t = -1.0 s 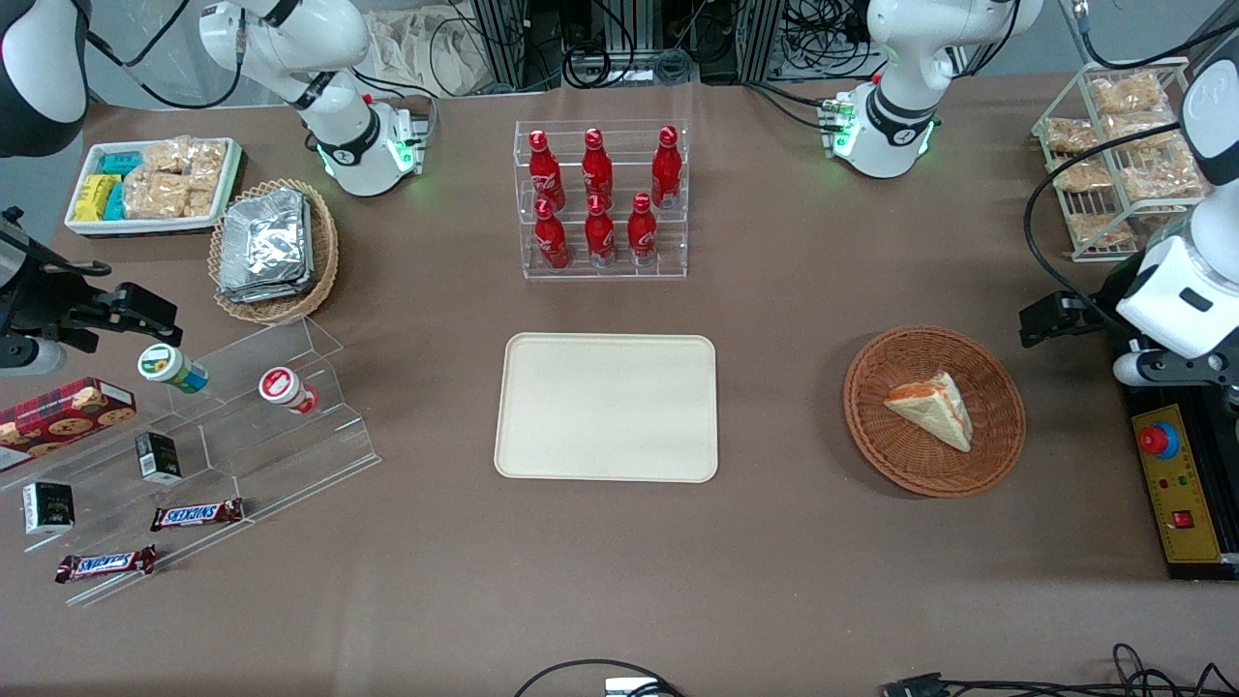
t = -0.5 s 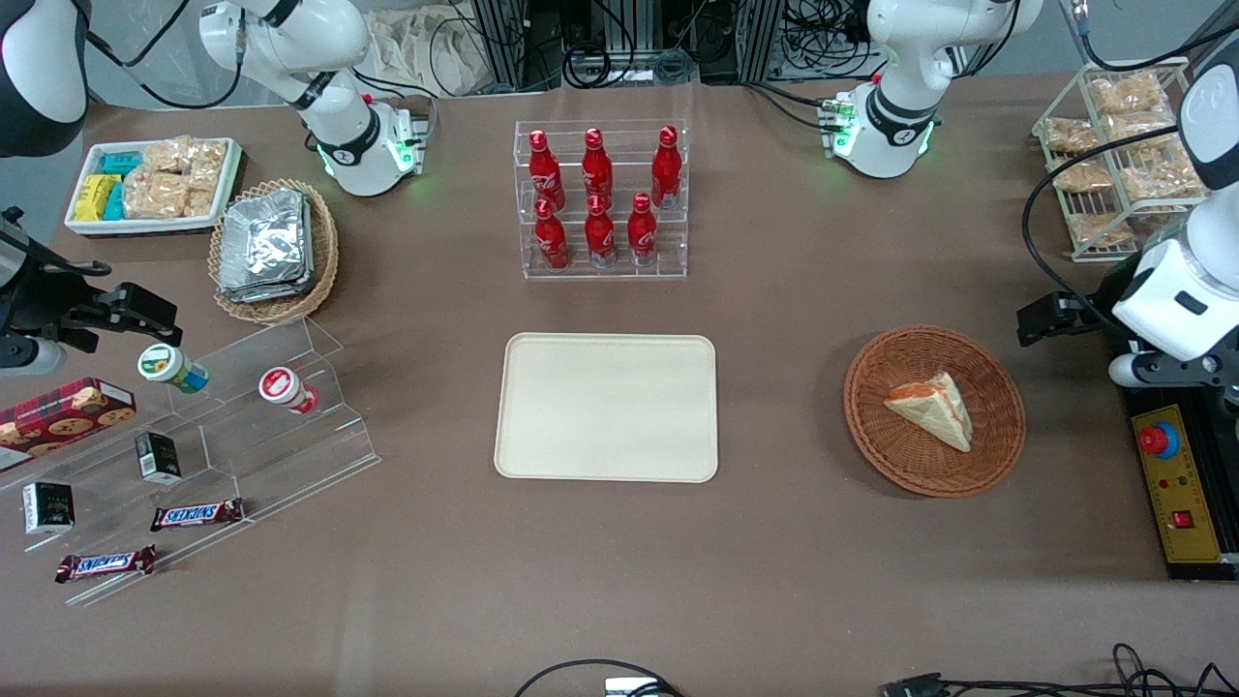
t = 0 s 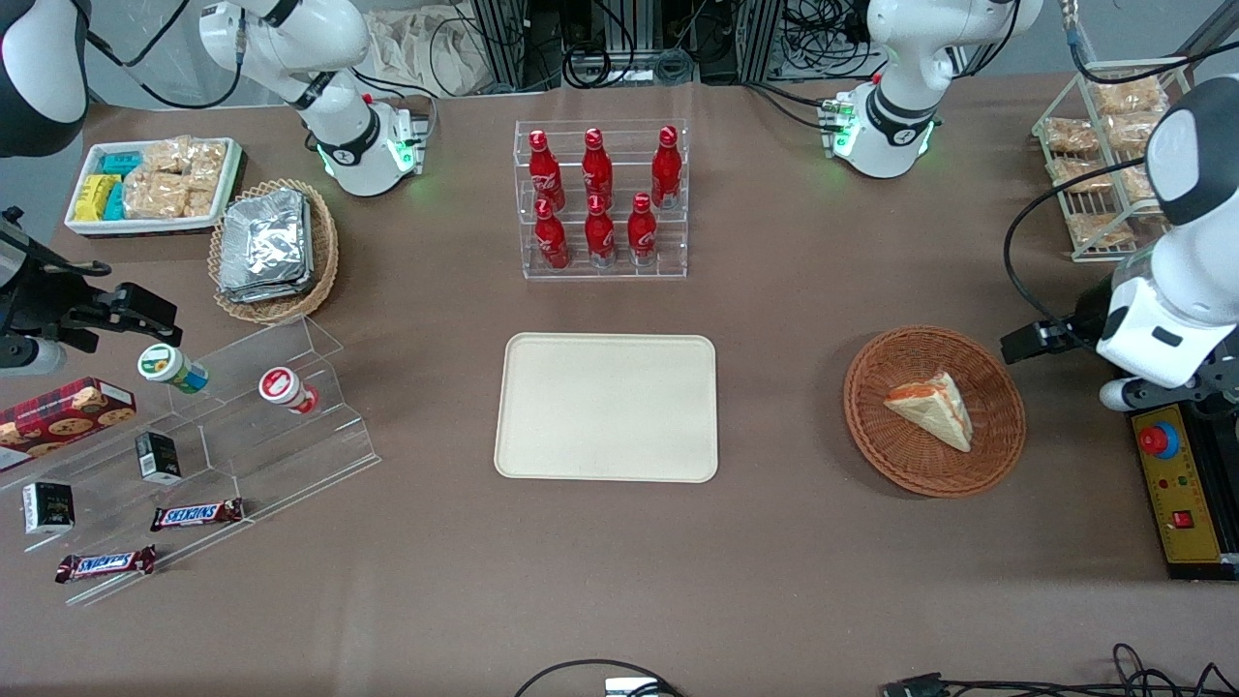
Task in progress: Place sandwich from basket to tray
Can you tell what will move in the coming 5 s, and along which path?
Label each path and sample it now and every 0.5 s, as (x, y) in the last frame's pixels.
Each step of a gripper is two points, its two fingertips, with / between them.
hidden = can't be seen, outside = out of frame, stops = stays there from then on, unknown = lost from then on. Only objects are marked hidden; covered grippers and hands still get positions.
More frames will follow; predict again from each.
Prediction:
triangular sandwich: (935, 409) (935, 409) (935, 409) (935, 409) (934, 411) (943, 414) (905, 408) hidden hidden hidden hidden
gripper: (1009, 356)/(1079, 340) (980, 396)/(1030, 363) (938, 408)/(974, 373) (927, 411)/(961, 376) (925, 416)/(952, 388) (942, 412)/(953, 401) (925, 401)/(933, 395) (791, 398)/(801, 395) (697, 414)/(706, 414) (673, 408)/(681, 408) (664, 401)/(688, 402)

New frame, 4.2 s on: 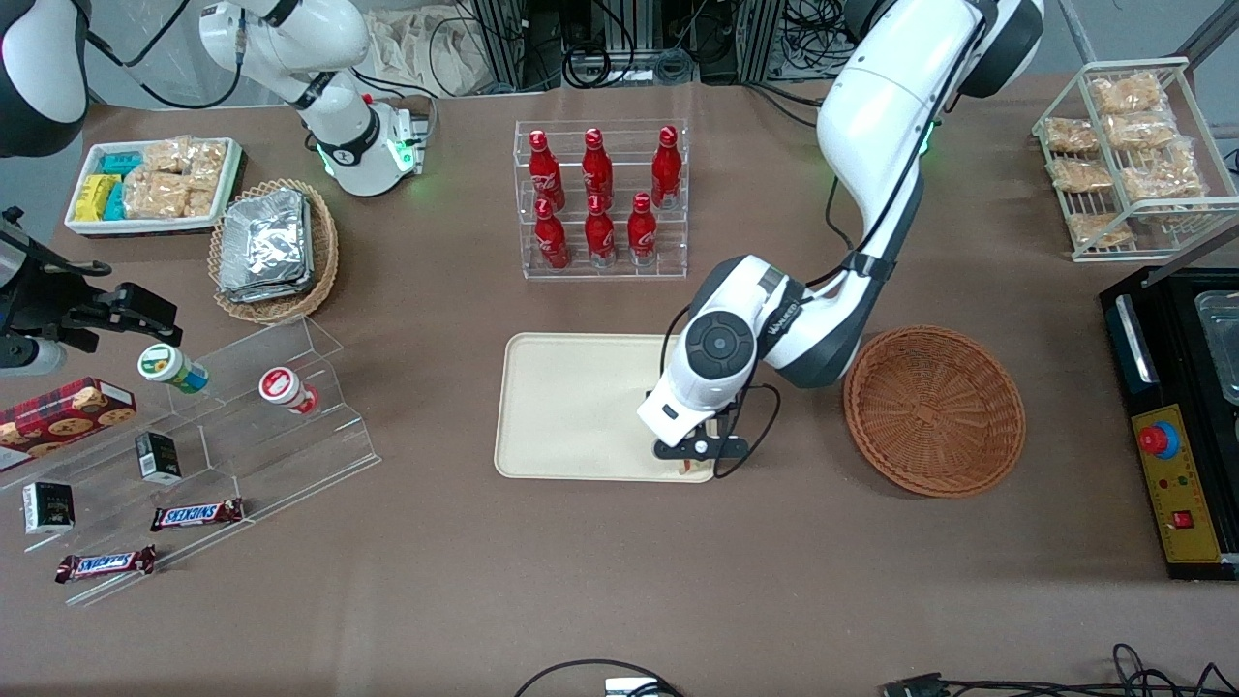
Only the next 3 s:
gripper: (681, 413)/(690, 413) (673, 403)/(682, 403) (658, 401)/(698, 403) (661, 390)/(716, 392) (710, 357)/(768, 357) (769, 332)/(831, 332) (850, 307)/(918, 305)

